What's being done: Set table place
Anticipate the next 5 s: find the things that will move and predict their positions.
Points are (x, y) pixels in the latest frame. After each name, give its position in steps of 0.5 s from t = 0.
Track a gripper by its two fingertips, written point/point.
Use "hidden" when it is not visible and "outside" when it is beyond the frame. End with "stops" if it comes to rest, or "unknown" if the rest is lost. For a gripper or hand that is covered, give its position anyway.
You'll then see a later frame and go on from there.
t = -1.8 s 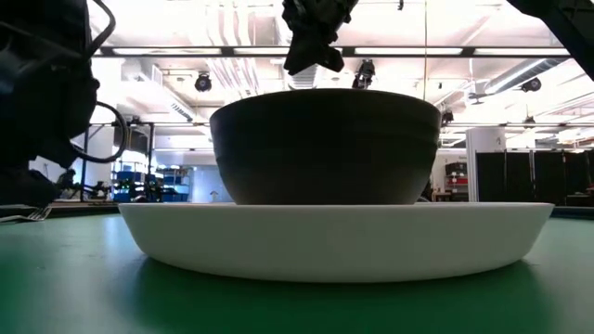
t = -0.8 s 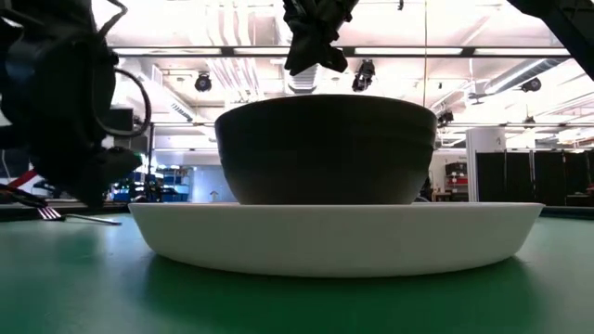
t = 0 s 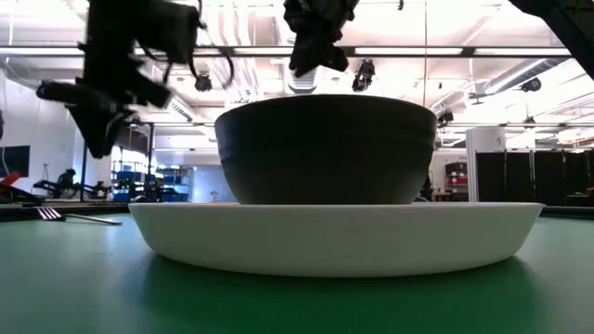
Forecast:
metal fork: (79, 217) (79, 217) (79, 217) (79, 217) (83, 217) (102, 210) (176, 165) (258, 69) (290, 27) (313, 42) (326, 55)
robot's left gripper: (104, 156)/(99, 158) (113, 199)/(94, 204) (100, 190)/(89, 192) (83, 208)/(71, 209) (79, 219)/(70, 220) (106, 216)/(106, 216) (180, 163)/(180, 163) (258, 73)/(258, 73) (299, 12)/(299, 12) (319, 33)/(319, 33) (316, 79)/(316, 79)
robot's right gripper: (291, 69)/(295, 75) (286, 65)/(295, 77) (284, 65)/(294, 77) (282, 63)/(292, 75) (282, 64)/(293, 75) (284, 62)/(294, 73) (320, 23)/(329, 35) outside (421, 2)/(433, 8) (413, 6)/(424, 17) (389, 1)/(401, 18)

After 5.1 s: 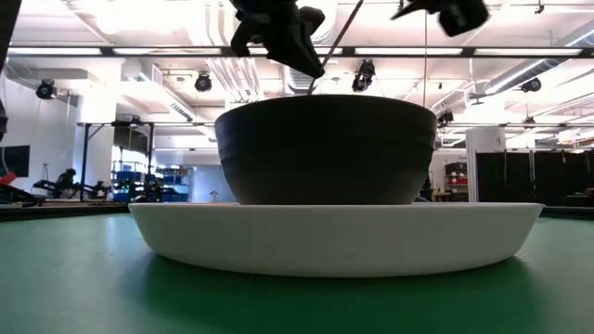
metal fork: (328, 58) (330, 56) (332, 54) (332, 54) (333, 54) (336, 52) (338, 53) (368, 56) (443, 69) (493, 134) (513, 186)
robot's left gripper: (320, 75)/(320, 75) (326, 70)/(326, 70) (328, 67)/(328, 67) (327, 69)/(327, 69) (330, 67)/(330, 67) (329, 69)/(329, 69) (330, 69)/(327, 71) (308, 78)/(306, 85) (267, 93)/(267, 95) (238, 83)/(239, 83) (228, 81)/(231, 79)
robot's right gripper: outside/(390, 18) (350, 12)/(362, 30) (338, 16)/(351, 35) (341, 20)/(347, 31) (340, 19)/(349, 33) (344, 26)/(348, 32) (348, 42)/(349, 42) (374, 55)/(374, 55) (456, 48)/(456, 48) (502, 137)/(504, 138) (529, 194)/(531, 195)

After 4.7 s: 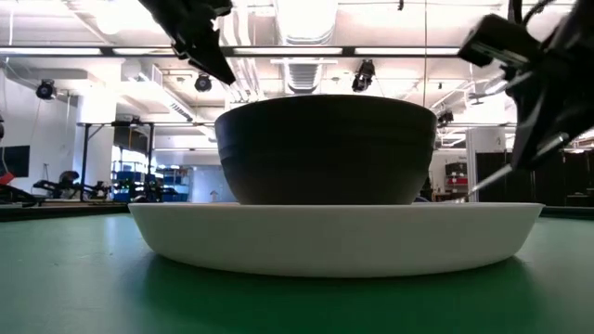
metal fork: (506, 172) (518, 195) (530, 218) (540, 237) (540, 237) (545, 240) (544, 236) (542, 231) (543, 232) (544, 234) (544, 226)
robot's left gripper: (232, 81)/(234, 80) (228, 84)/(231, 83) (232, 100)/(234, 100) (233, 106)/(235, 106) (233, 106)/(235, 106) (233, 106)/(235, 105) (229, 108)/(231, 108) stops
robot's right gripper: (522, 171)/(524, 172) (535, 210)/(537, 212) (576, 251)/(580, 253) (573, 232)/outside (554, 224)/outside (592, 250)/outside outside (576, 239)/(576, 239) outside outside outside

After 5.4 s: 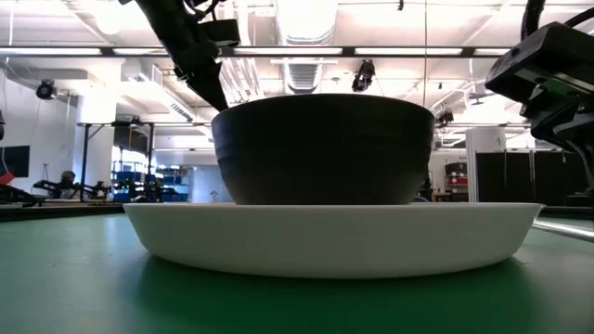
robot's left gripper: (227, 112)/(228, 112) (227, 112)/(228, 112) (225, 112)/(227, 113) (225, 112)/(227, 112) (226, 112)/(228, 112) (226, 112)/(228, 113) (227, 113)/(228, 113) (225, 116)/(225, 114) (222, 117)/(222, 114) (218, 118)/(219, 114) (213, 119)/(215, 114)
robot's right gripper: outside (561, 236)/(561, 236) outside outside outside outside (537, 123)/(549, 126) (521, 119)/(526, 119) (499, 160)/(499, 157) (491, 193)/(492, 191) (483, 214)/(482, 211)

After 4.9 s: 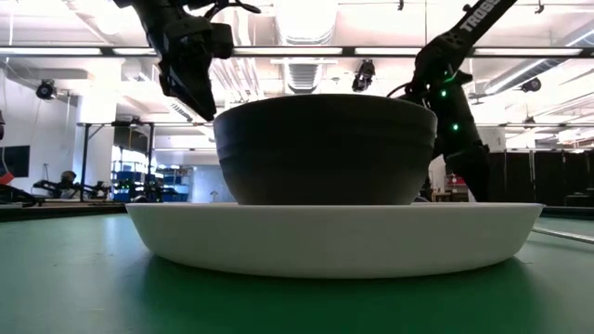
metal spoon: hidden hidden (497, 207) (438, 154) (380, 102) (322, 49) (286, 98) (278, 138) (279, 154) (275, 156) (275, 156)
robot's left gripper: (213, 119)/(215, 115) (211, 120)/(213, 115) (210, 120)/(213, 116) (209, 108)/(211, 105) (176, 68)/(179, 60) (130, 65)/(131, 54) (105, 59)/(101, 44) (90, 60)/(82, 47) (86, 66)/(77, 53) (74, 26)/(65, 6) outside
robot's right gripper: (482, 208)/(482, 205) (491, 223)/(490, 221) (481, 214)/(481, 214) (408, 135)/(408, 135) (345, 94)/(345, 94) (313, 49)/(313, 50) (260, 92)/(261, 93) (270, 113)/(271, 114) (275, 92)/(292, 104) outside outside

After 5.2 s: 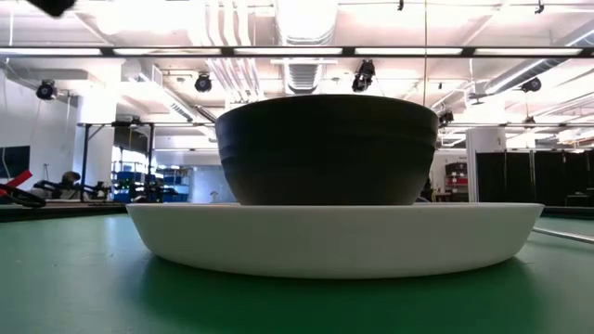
robot's left gripper: outside outside outside outside outside (119, 2)/outside (144, 44)/(138, 30) outside (141, 38)/(128, 24) (156, 69)/(148, 57) (162, 85)/(154, 73)
robot's right gripper: outside outside outside outside outside outside outside outside (488, 5)/(482, 12) (472, 30)/(467, 35) (469, 41)/(465, 47)

